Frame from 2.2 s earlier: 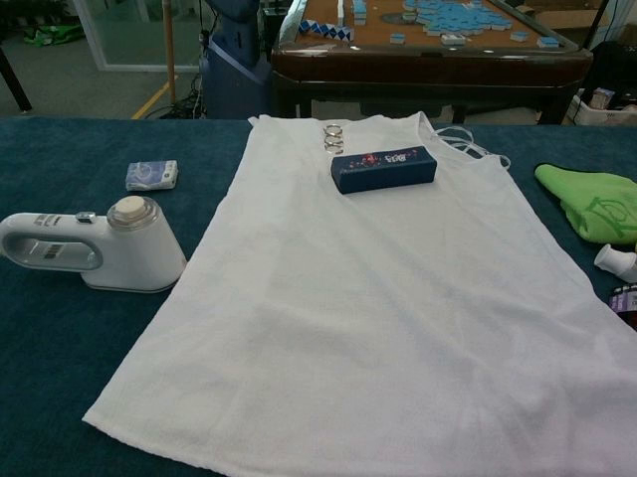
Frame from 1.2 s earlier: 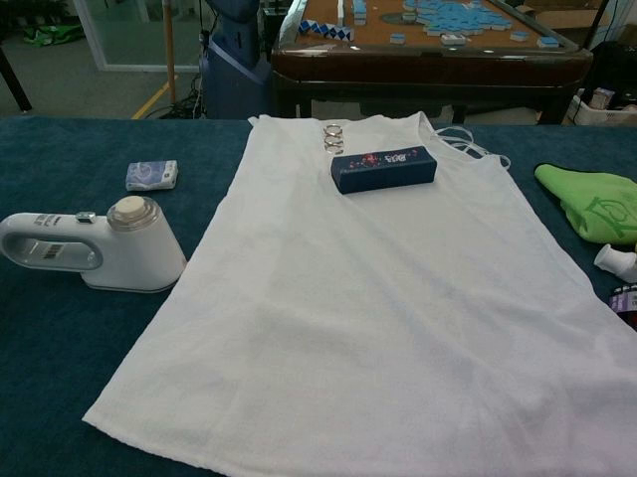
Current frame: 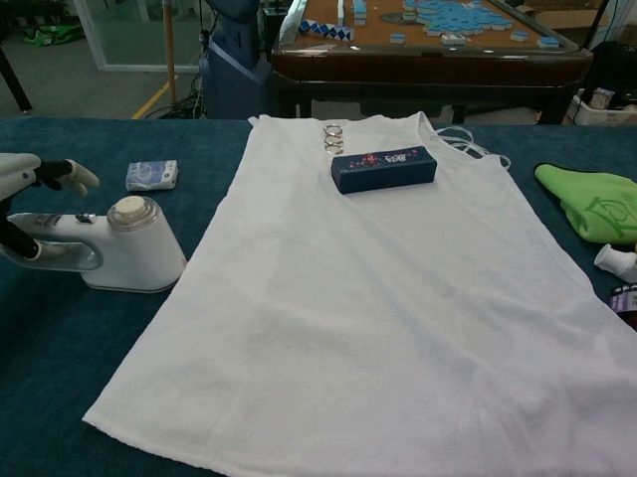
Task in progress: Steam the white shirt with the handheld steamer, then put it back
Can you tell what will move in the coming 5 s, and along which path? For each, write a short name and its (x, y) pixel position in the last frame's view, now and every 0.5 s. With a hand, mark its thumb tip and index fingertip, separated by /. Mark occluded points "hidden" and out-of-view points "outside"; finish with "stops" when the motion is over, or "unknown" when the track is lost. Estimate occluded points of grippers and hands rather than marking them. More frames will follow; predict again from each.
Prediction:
white handheld steamer: (102, 245) (105, 241) (116, 237) (120, 238) (118, 236) (113, 221) (105, 192) (174, 183) (237, 205) (259, 241) (264, 248)
left robot hand: (66, 249)/(99, 184) (82, 241)/(102, 191) (104, 240)/(121, 203) (108, 242)/(116, 209) (108, 241)/(111, 208) (102, 228)/(102, 194) (90, 198)/(89, 163) (153, 187)/(156, 147) (218, 203)/(222, 170) (242, 235)/(246, 201) (247, 243)/(251, 211)
right robot hand: outside outside outside outside outside outside outside (635, 260)/(557, 190) (565, 319)/(480, 289) (556, 347)/(478, 317) (549, 361)/(473, 329)

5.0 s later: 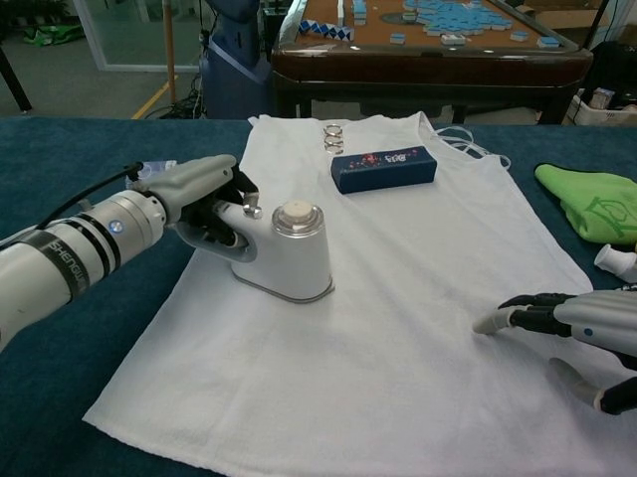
white handheld steamer: (264, 248) (273, 266) (263, 241) (250, 218) (270, 225) (298, 245) (280, 235) (241, 222) (208, 220) (223, 236) (266, 260)
left robot hand: (247, 243)/(251, 211) (255, 260)/(259, 226) (245, 236)/(248, 203) (234, 214)/(237, 183) (253, 222)/(257, 190) (282, 239)/(287, 205) (264, 229)/(268, 198) (225, 219)/(228, 189) (191, 218)/(195, 189) (204, 233)/(209, 201) (244, 254)/(250, 219)
right robot hand: (549, 361)/(473, 329) (556, 365)/(479, 332) (554, 365)/(477, 332) (553, 364)/(476, 331) (555, 367)/(477, 333) (558, 368)/(479, 335) (556, 368)/(478, 334) (553, 370)/(475, 336) stops

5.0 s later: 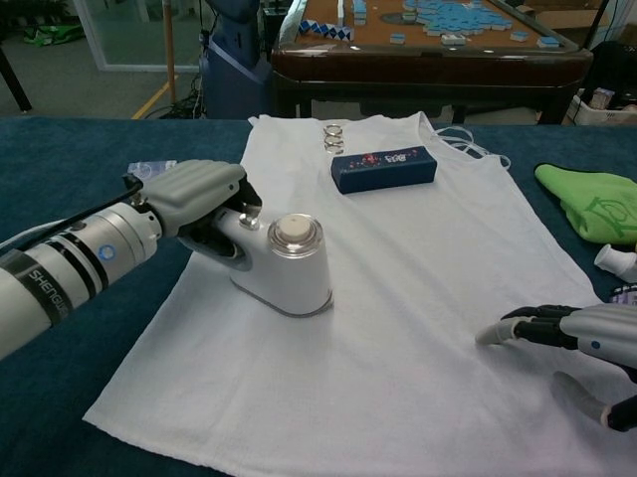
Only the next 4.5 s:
white handheld steamer: (266, 260) (243, 259) (210, 251) (168, 238) (119, 219) (88, 218) (85, 227) (87, 235) stops
left robot hand: (244, 254)/(250, 219) (223, 254)/(229, 220) (188, 246)/(194, 213) (146, 235)/(153, 201) (98, 220)/(104, 184) (70, 220)/(76, 184) (69, 232)/(95, 176) (70, 244)/(105, 163) outside outside
right robot hand: (553, 374)/(476, 341) (549, 374)/(472, 342) (545, 374)/(469, 342) (545, 372)/(468, 339) (556, 334)/(480, 260) (607, 228)/(543, 121) (635, 178)/(581, 67) (635, 175)/(596, 65) outside outside

